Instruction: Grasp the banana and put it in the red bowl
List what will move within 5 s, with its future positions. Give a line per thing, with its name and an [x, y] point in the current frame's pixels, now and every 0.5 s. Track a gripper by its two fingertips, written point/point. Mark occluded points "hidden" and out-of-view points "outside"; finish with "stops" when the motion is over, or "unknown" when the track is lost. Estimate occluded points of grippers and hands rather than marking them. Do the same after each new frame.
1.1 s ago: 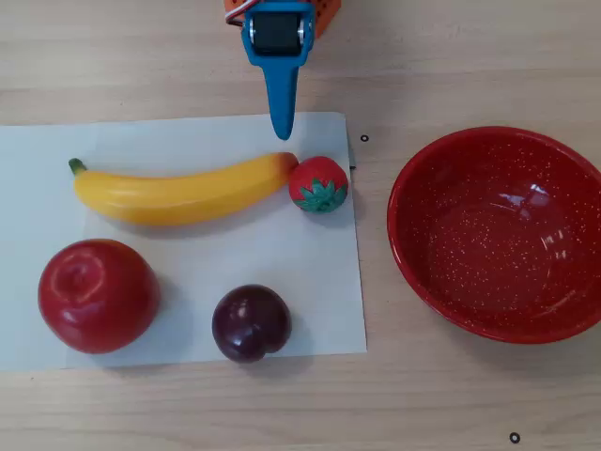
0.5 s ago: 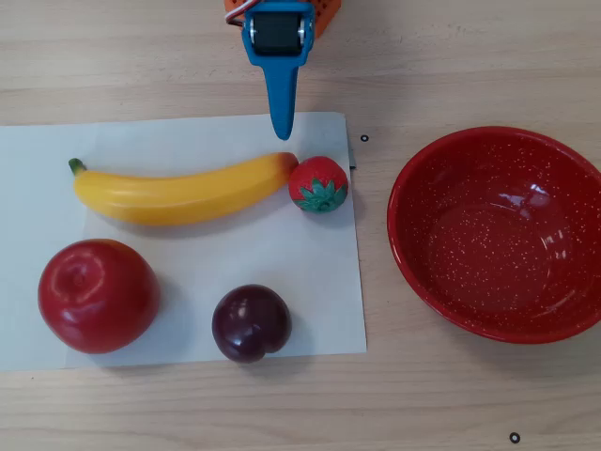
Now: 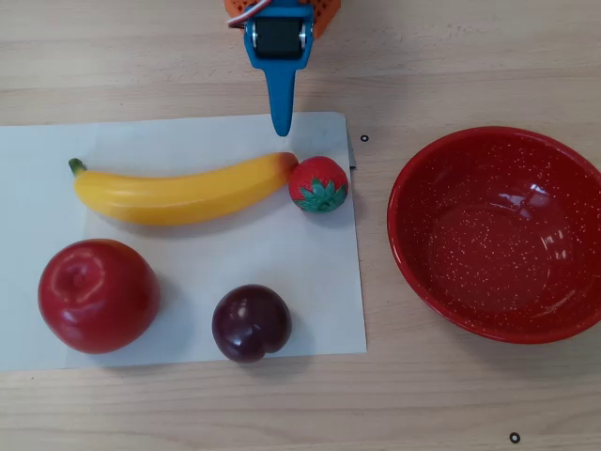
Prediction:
yellow banana: [185, 194] [185, 194] [185, 194] [185, 194] [185, 194] [185, 194] [185, 194] [185, 194] [184, 191] [180, 175] [181, 144]
blue robot gripper: [283, 134]/[283, 130] [259, 107]/[260, 102] [240, 101]/[241, 96] [208, 109]/[212, 90] [195, 172]/[195, 114] [197, 216]/[192, 139] [200, 248]/[192, 158] [199, 254]/[191, 167] [200, 237]/[190, 169] [193, 216]/[186, 159] [192, 189]/[185, 131]

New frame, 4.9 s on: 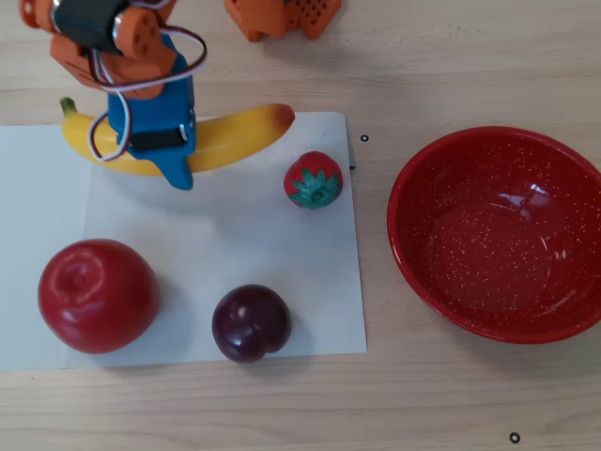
yellow banana: [177, 144] [198, 144] [261, 139] [380, 133] [452, 160] [491, 195] [521, 222] [522, 212] [521, 209] stops
blue robot gripper: [186, 188]/[179, 132] [216, 192]/[208, 129] [296, 184]/[280, 120] [442, 163]/[405, 108] [519, 174]/[461, 126] [549, 184]/[478, 144] [523, 161]/[455, 132] [410, 110]/[388, 97] [336, 110]/[333, 104] [307, 140]/[306, 132] [304, 145]/[303, 138]

